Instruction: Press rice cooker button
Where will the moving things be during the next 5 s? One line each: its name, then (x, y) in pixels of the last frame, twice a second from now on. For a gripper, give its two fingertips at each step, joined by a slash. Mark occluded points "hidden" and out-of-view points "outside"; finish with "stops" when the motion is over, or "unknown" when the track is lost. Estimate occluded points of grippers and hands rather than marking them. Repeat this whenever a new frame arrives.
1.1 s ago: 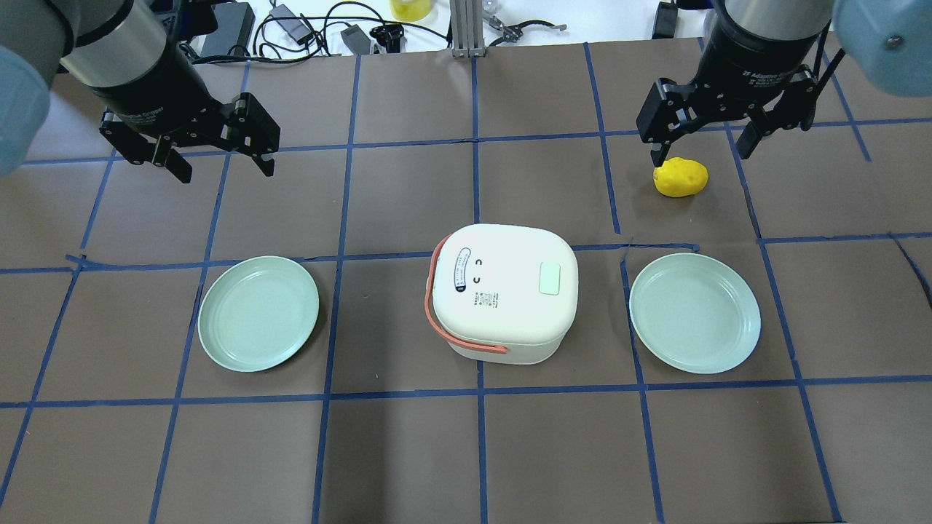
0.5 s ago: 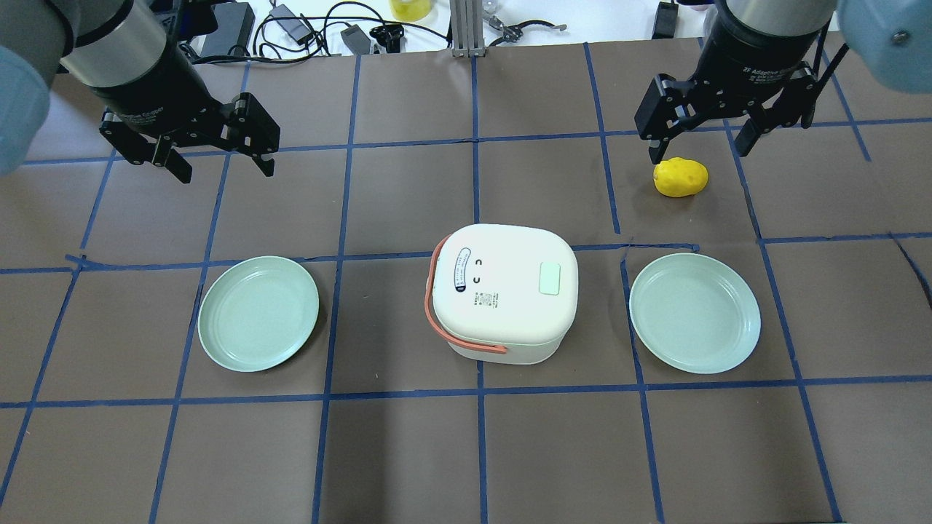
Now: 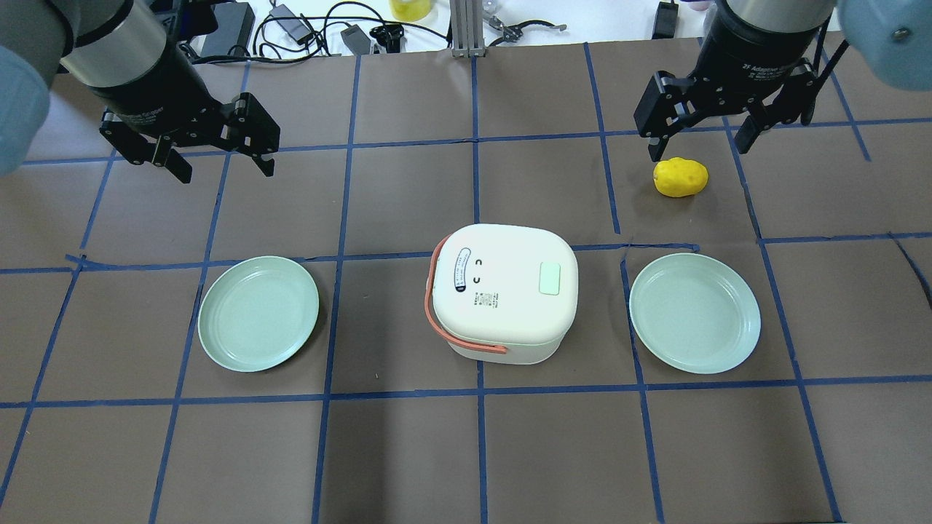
robot's right gripper: (657, 154)/(737, 147) (659, 155)/(739, 148) (659, 159)/(738, 152) (657, 159)/(736, 152) (662, 169)/(693, 168) (623, 195)/(623, 195) (568, 219)/(568, 219) (555, 246)/(555, 246) (551, 260)/(551, 260) (551, 267)/(551, 267) (553, 276)/(553, 276)

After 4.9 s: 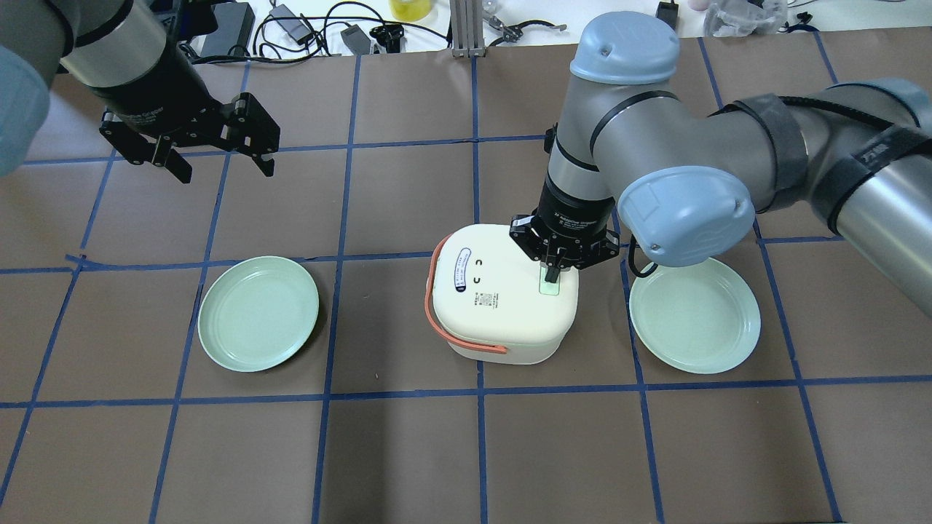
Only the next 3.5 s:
white rice cooker lid: (505, 282) (507, 282) (504, 279) (494, 262) (441, 243) stops
robot's right gripper: (552, 275)/(553, 275) (553, 278)/(553, 278) (552, 256)/(553, 256) (539, 194)/(589, 205) (584, 145)/(661, 157) (626, 139)/(706, 145) (653, 146)/(735, 151) (652, 145)/(735, 148)

